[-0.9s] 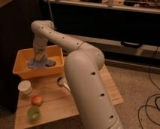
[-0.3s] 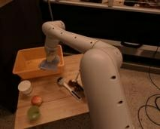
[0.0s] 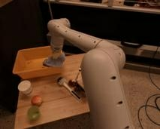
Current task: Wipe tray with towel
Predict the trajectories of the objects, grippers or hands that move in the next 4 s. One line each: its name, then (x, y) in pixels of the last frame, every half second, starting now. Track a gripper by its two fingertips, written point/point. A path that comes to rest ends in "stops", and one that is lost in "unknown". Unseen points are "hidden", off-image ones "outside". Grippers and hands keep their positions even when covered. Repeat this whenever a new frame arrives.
blue-gray towel: (56, 60) (62, 54) (53, 55) (39, 60) (44, 60) (48, 60) (54, 58) (51, 57) (49, 57)
robot's right gripper: (53, 59)/(53, 58) (59, 53)/(59, 52) (51, 53)/(51, 52) (37, 58)/(37, 57) (32, 64)/(32, 63) (42, 63)/(42, 62) (52, 55)/(52, 54) (52, 52)/(52, 51) (45, 56)/(45, 56)

